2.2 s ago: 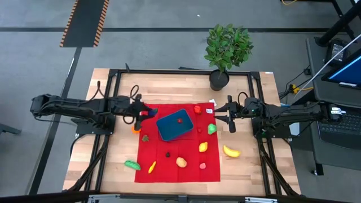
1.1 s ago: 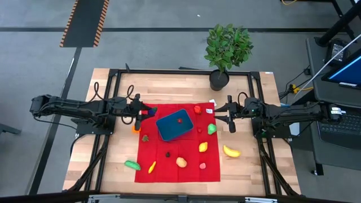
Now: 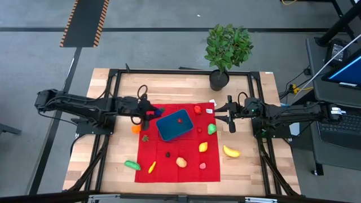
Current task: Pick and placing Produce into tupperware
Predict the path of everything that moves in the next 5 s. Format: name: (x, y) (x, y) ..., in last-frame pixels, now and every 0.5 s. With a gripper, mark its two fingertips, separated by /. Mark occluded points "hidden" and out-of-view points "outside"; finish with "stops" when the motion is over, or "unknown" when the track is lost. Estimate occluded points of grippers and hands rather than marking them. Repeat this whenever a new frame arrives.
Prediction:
purple toy eggplant: (159, 112) (165, 114) (165, 119) (166, 122) (166, 123) (166, 123) hidden hidden hidden hidden hidden
robot's left gripper: (160, 111)/(161, 115) (166, 112)/(166, 117) (165, 118)/(164, 123) (166, 120)/(165, 125) (167, 120)/(167, 125) (166, 123)/(166, 127) (165, 124)/(165, 128) (165, 123)/(164, 129) (165, 121)/(165, 127) (169, 121)/(168, 127) (157, 125)/(157, 130)

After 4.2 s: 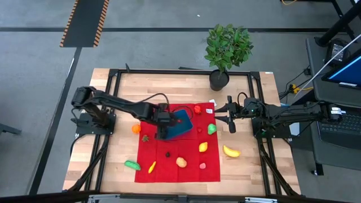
robot's left gripper: (169, 120)/(168, 126) (165, 121)/(165, 127) (155, 125)/(155, 130) (155, 123)/(155, 130) (146, 120)/(147, 131) (137, 128)/(138, 138) (136, 126)/(138, 136) stops

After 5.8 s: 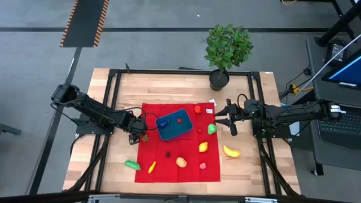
toy orange: hidden hidden hidden (147, 121) (152, 120) (154, 115) (160, 115) (166, 114) (170, 117) (174, 120) (177, 120)
robot's left gripper: (135, 125)/(137, 133) (136, 125)/(138, 132) (140, 119)/(142, 126) (149, 117)/(150, 125) (155, 119)/(154, 128) (155, 112)/(157, 120) (160, 109)/(161, 117) (168, 111)/(167, 120) (173, 115)/(171, 123) (179, 118)/(176, 125) (178, 117)/(176, 124)

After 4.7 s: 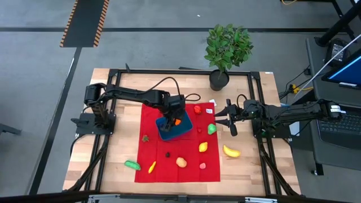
robot's left gripper: (177, 117)/(175, 125) (178, 117)/(176, 125) (176, 117)/(174, 125) (176, 116)/(174, 124) (176, 115)/(173, 123) (179, 116)/(176, 126) (164, 115)/(163, 125) (152, 116)/(151, 127) (150, 115)/(149, 125) (148, 114)/(148, 124) (144, 115)/(143, 125)
robot's right gripper: (214, 122)/(214, 117) (214, 122)/(214, 117) (214, 122)/(214, 117) (214, 122)/(214, 117) (214, 122)/(214, 117) (214, 122)/(214, 117) (214, 121)/(213, 116) (213, 118)/(212, 113) (211, 117)/(212, 107) (208, 117)/(209, 107) (202, 115)/(205, 106)

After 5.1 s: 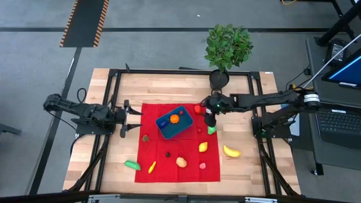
red toy pepper: (197, 109) (197, 109) (197, 109) (197, 109) (197, 109) (197, 109) (197, 109) (197, 107) (200, 104) (205, 103) (208, 104)
robot's right gripper: (201, 115)/(204, 106) (197, 112)/(200, 104) (197, 113)/(200, 105) (196, 115)/(199, 107) (195, 115)/(199, 107) (196, 114)/(199, 108) (196, 113)/(199, 108) (195, 110)/(197, 105) (202, 106)/(204, 100) (209, 106)/(212, 101) (205, 109)/(206, 103)

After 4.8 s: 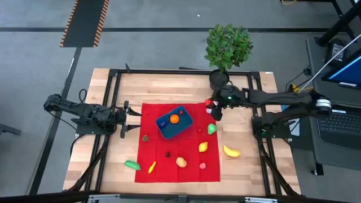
red toy pepper: (209, 103) (207, 107) (206, 108) (204, 106) (197, 106) (189, 107) (184, 110) (182, 113) (181, 116) (179, 118) (179, 118)
robot's right gripper: (206, 106)/(208, 101) (205, 111)/(204, 105) (206, 115)/(204, 108) (202, 110)/(202, 103) (193, 109)/(192, 103) (189, 112)/(188, 105) (185, 115)/(184, 108) (183, 117)/(181, 111) (183, 121)/(181, 115) stops

